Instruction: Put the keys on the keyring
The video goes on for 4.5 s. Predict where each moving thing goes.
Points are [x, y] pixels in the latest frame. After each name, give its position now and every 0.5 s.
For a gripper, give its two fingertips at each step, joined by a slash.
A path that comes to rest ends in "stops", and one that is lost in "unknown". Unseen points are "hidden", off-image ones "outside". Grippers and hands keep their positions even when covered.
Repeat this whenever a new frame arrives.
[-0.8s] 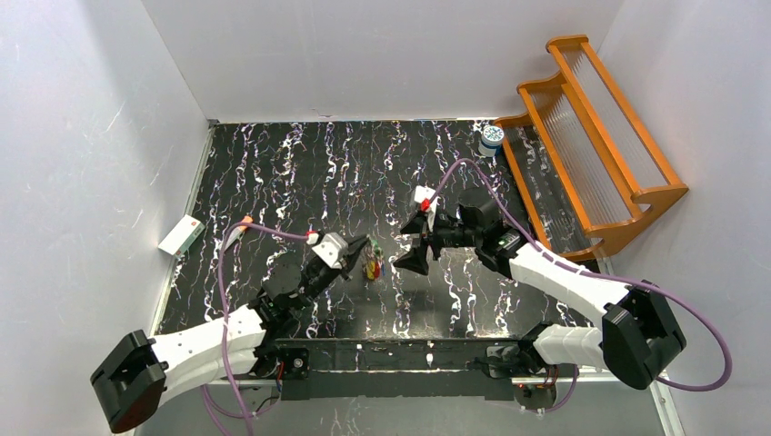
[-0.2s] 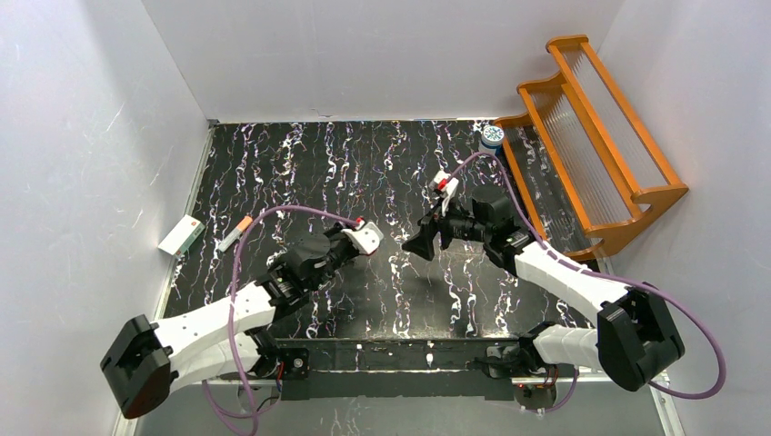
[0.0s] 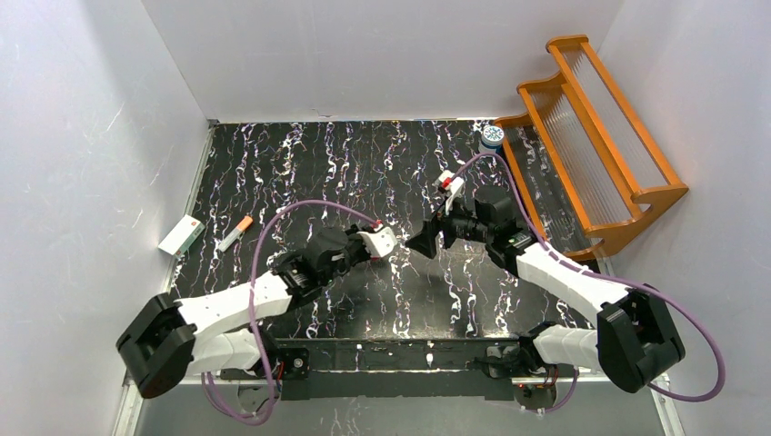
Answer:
robot's left gripper: [370, 230]/[370, 230] [383, 212]/[386, 216] [320, 183]/[350, 190] [277, 207]/[307, 200] [259, 236]/[291, 227] [264, 231]/[295, 226] stops
robot's right gripper: [405, 241]/[422, 221] [410, 237]/[430, 217] [412, 235]/[432, 216] [423, 223]/[446, 209] [470, 228]/[501, 224] [484, 228]/[516, 227] [490, 218]/[521, 218] [495, 216]/[526, 217] [500, 212]/[532, 216] [500, 212]/[532, 216]

